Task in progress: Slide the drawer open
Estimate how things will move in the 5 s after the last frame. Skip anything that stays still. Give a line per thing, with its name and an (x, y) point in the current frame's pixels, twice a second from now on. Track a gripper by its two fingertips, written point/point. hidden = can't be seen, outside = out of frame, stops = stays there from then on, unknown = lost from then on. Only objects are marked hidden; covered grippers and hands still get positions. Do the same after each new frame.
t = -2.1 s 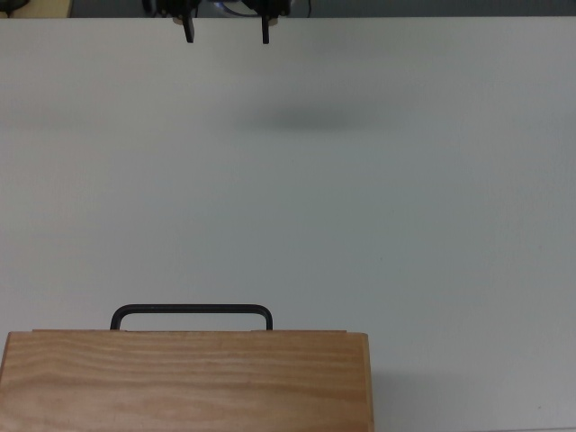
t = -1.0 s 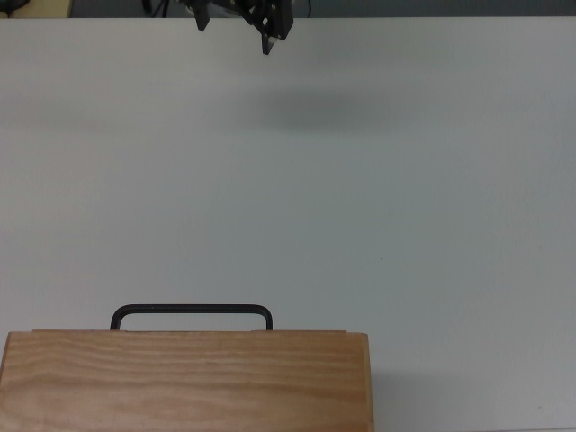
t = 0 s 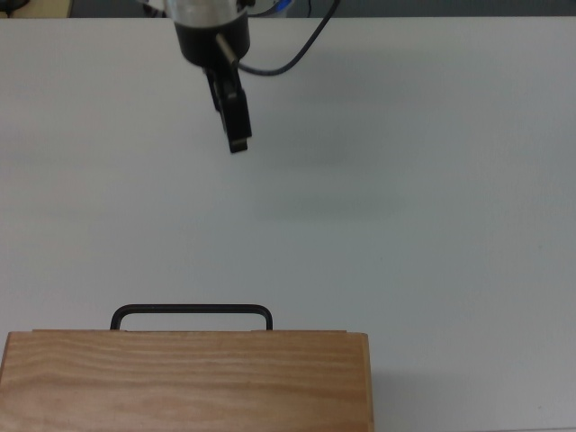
wooden drawer with black handle: (189, 396) (189, 396) (189, 396) (189, 396) (189, 396) (189, 393) (191, 374) (196, 335) (199, 310) (202, 273) (205, 247)
gripper: (223, 100)/(239, 146) (205, 190)/(207, 230) (178, 265)/(172, 290) (185, 302)/(172, 323) (195, 322)/(189, 330) (203, 326)/(201, 330) (205, 301)/(202, 305) (210, 237)/(207, 242) (209, 206)/(207, 212) (204, 161)/(202, 168) (210, 124)/(208, 132)

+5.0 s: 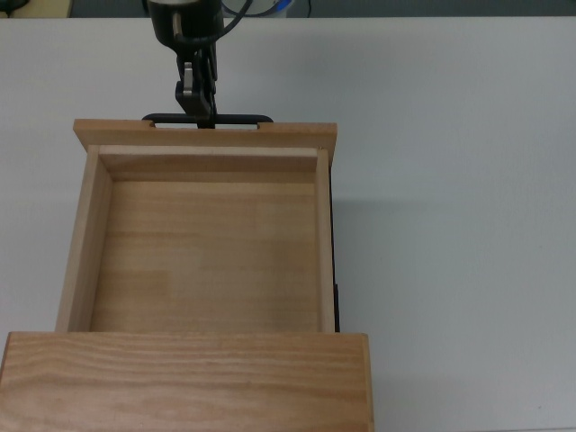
gripper: (210, 122)/(208, 130) (199, 94)/(194, 110) (197, 44)/(195, 87) (187, 18)/(230, 55) (149, 31)/(214, 48) (158, 36)/(224, 47) (167, 43)/(234, 48) (170, 46)/(236, 52) (177, 47)/(243, 52) stops

